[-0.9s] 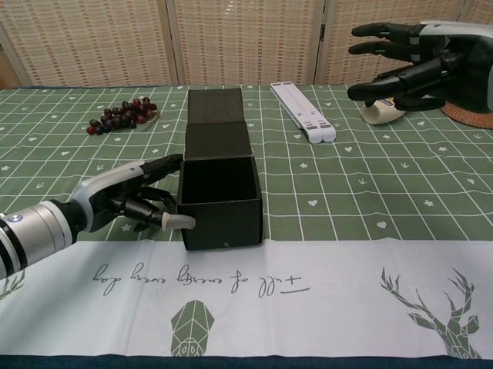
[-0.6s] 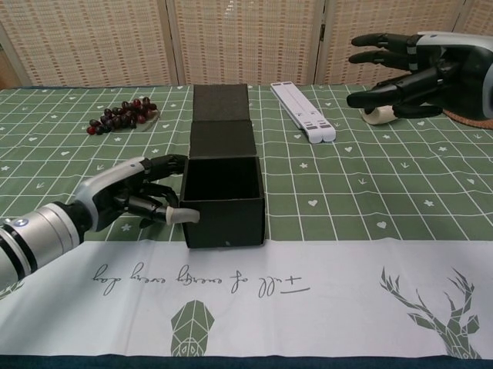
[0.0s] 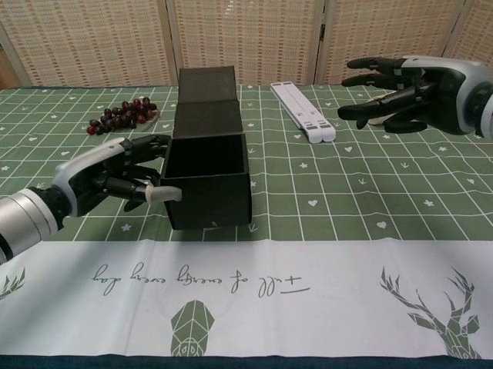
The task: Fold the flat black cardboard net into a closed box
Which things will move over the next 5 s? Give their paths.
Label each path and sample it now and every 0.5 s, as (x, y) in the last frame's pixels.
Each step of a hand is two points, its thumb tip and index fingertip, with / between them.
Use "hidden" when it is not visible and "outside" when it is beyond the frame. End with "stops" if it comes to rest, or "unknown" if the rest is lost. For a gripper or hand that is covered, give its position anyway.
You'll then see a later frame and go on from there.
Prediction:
black cardboard box: (207, 158) (206, 135) (233, 145) (227, 155) (215, 169) (206, 180) (197, 187) (193, 189) (192, 188) (192, 184) (194, 183)
left robot hand: (180, 194)/(173, 140) (167, 178)/(169, 112) (185, 203)/(191, 122) (192, 202)/(190, 134) (187, 196)/(178, 137) (179, 192)/(171, 138) (168, 197)/(163, 137) (145, 199)/(143, 132) (120, 190)/(124, 119) (103, 180)/(107, 109) (88, 167)/(89, 89)
right robot hand: (340, 112)/(348, 65) (290, 128)/(306, 84) (256, 108)/(260, 69) (219, 78)/(226, 46) (201, 108)/(199, 52) (200, 153)/(178, 76) (202, 173)/(169, 94) (216, 186)/(170, 113) (230, 194)/(179, 136) (234, 186)/(195, 154) (254, 158)/(227, 130)

